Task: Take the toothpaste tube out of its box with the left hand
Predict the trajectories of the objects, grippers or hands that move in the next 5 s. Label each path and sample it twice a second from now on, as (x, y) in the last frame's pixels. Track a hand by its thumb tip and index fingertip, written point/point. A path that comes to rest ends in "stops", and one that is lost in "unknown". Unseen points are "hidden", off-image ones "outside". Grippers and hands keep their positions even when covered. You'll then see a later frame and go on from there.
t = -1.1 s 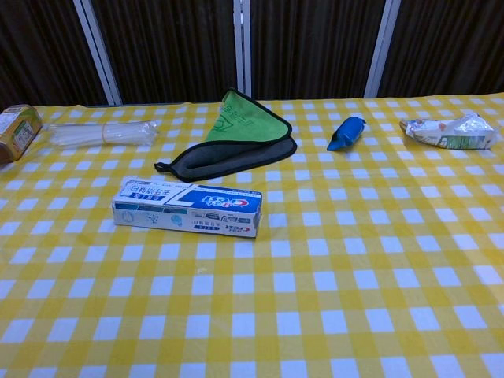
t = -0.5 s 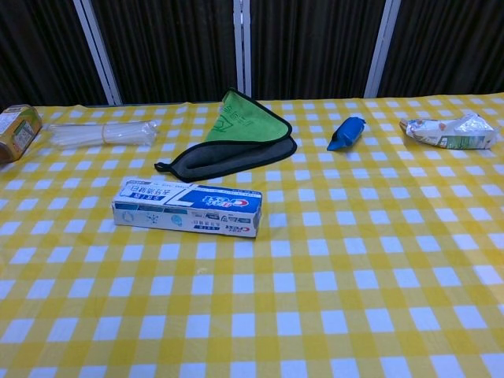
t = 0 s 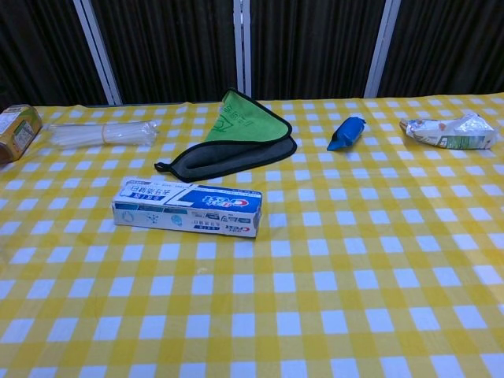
blue and white toothpaste box: (187, 208) (187, 208) (187, 208) (188, 209) (192, 212) (198, 185) (230, 108) (261, 45) (250, 18) (220, 20) (183, 123)
blue and white toothpaste tube: hidden hidden hidden hidden hidden hidden hidden hidden (227, 144) (257, 166) (257, 166)
silver and black robot hand: outside (80, 204)/(127, 114) (161, 216)/(204, 146) (197, 232)/(231, 176) (199, 228)/(222, 195) (205, 201)/(228, 166) (245, 120)/(251, 77) (282, 42)/(263, 9) (286, 11)/(264, 0) outside (178, 131)/(190, 72)

